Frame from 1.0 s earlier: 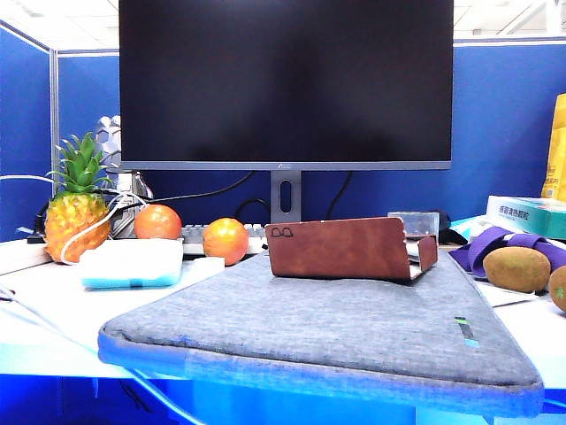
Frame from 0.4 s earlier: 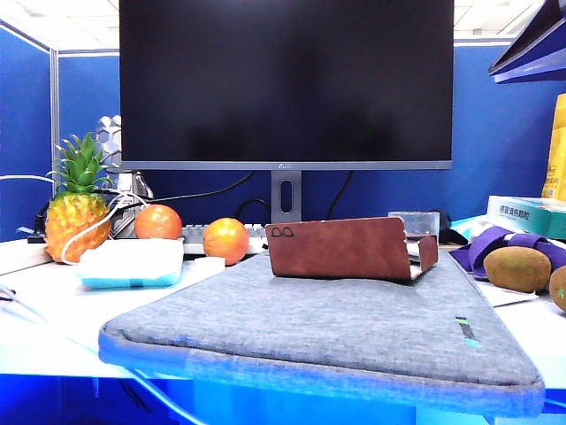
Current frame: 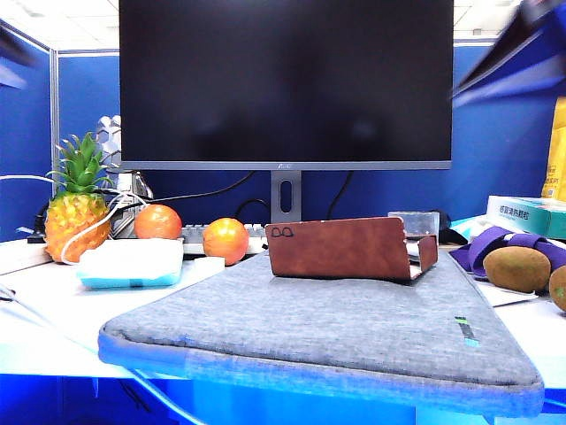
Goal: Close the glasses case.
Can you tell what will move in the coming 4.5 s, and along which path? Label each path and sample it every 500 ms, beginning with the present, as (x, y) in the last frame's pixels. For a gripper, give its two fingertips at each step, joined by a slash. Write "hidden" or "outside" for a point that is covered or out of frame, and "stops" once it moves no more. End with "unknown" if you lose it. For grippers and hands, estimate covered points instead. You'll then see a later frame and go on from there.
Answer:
robot's left gripper: (17, 85)/(33, 69) (114, 141)/(131, 131) (146, 122)/(161, 117) (153, 152)/(168, 149) (155, 146)/(170, 143) (111, 53)/(128, 51) (49, 26)/(66, 24) outside outside outside
robot's right gripper: (455, 93)/(461, 99) (373, 191)/(377, 195) (353, 216)/(353, 216) (352, 236)/(352, 236) (375, 213)/(375, 213) (392, 89)/(392, 89) (494, 7)/(494, 7) (564, 31)/(564, 31) (564, 98)/(564, 98) (564, 136)/(564, 136)

